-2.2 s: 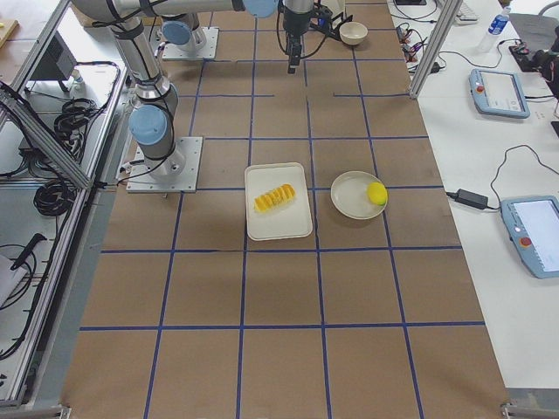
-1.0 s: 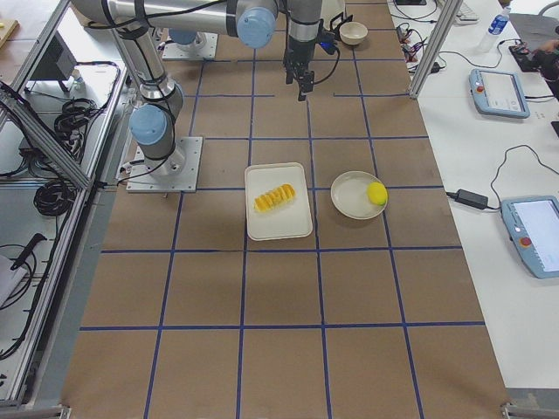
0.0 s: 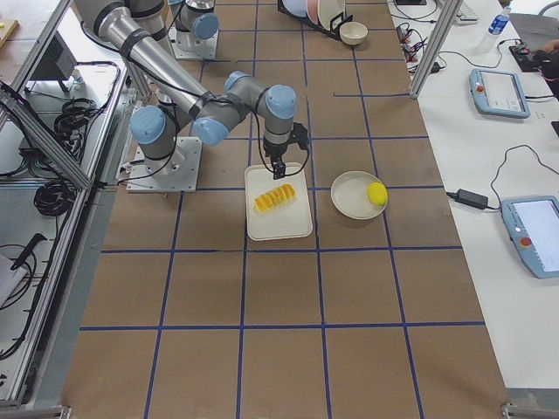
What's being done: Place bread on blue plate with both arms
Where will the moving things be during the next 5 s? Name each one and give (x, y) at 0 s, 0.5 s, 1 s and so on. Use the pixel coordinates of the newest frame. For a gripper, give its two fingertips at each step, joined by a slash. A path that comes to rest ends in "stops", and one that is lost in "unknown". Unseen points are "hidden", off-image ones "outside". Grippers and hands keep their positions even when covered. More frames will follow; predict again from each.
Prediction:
yellow ridged bread: (274, 197) (274, 197) (274, 197) (274, 196) (274, 195) (276, 182) (281, 149) (285, 116) (294, 80) (299, 56) (296, 55)
blue plate: (295, 4) (295, 4) (295, 4) (295, 4) (295, 4) (295, 4) hidden hidden hidden hidden (313, 64)
left gripper: (279, 178)/(273, 166) (279, 191)/(273, 178) (279, 204)/(273, 190) (278, 206)/(273, 193) (278, 203)/(273, 192) (278, 189)/(274, 178) (280, 155)/(277, 145) (283, 121)/(281, 112) (291, 85)/(291, 76) (295, 61)/(296, 52) (293, 60)/(294, 51)

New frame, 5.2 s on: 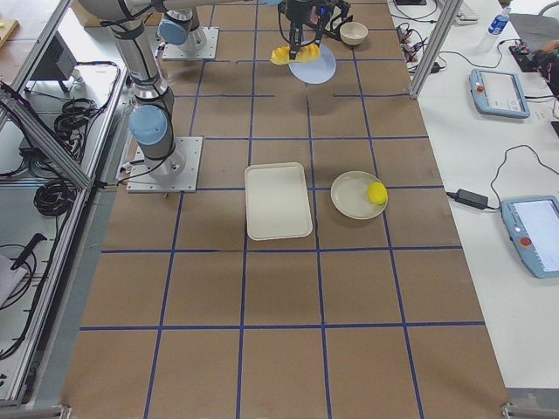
yellow ridged bread: (295, 54) (303, 56) (310, 58) (312, 60) (311, 65) (310, 71) (310, 77) (311, 81) (313, 84) (316, 88) (316, 89)
blue plate: (313, 64) (313, 79) (314, 86) stops
left gripper: (292, 59)/(293, 51) (299, 61)/(300, 52) (307, 62)/(306, 54) (310, 64)/(308, 57) (311, 68)/(308, 61) (312, 74)/(307, 67) (312, 79)/(306, 73) (315, 82)/(308, 76) (318, 80)/(307, 74) (322, 77)/(306, 71) (318, 77)/(304, 69)
right gripper: (316, 46)/(317, 49) (318, 61)/(318, 65) (325, 51)/(326, 55) outside outside outside outside outside outside outside outside

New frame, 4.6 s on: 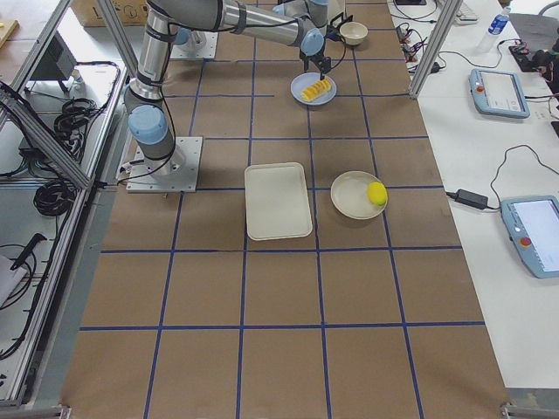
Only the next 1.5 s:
left gripper: (323, 77)/(306, 71) (316, 77)/(304, 69) (309, 77)/(302, 67) (305, 77)/(300, 66)

